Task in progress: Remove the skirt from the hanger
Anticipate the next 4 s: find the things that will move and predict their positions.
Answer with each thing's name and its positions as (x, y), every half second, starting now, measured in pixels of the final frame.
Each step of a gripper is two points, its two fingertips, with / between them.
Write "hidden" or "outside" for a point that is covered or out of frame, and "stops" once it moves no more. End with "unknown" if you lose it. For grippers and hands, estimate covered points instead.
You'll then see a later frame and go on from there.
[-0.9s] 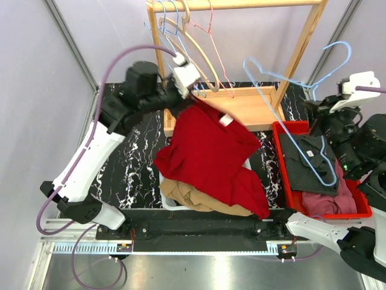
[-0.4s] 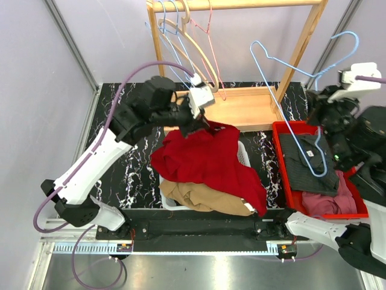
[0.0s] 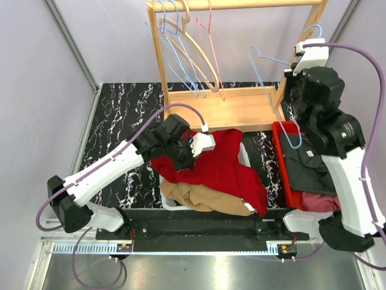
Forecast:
light blue wire hanger: (284, 84) (270, 59) (257, 45) (254, 41) (256, 42) (261, 48) (259, 46) stops
robot's left gripper: (193, 167)/(193, 168) (196, 183)/(196, 184) (200, 188)/(200, 190) (199, 186)/(200, 194) (196, 161)/(199, 177) (192, 140)/(197, 161) (166, 114)/(179, 134) (124, 123)/(146, 137) (102, 125)/(126, 128)
robot's right gripper: (292, 79)/(292, 79) (278, 49)/(278, 49) (262, 39)/(262, 39) (258, 37)/(258, 37) (256, 43)/(256, 43) (257, 48)/(262, 48) (257, 55)/(281, 55) (271, 105)/(295, 108) (266, 118)/(289, 121)

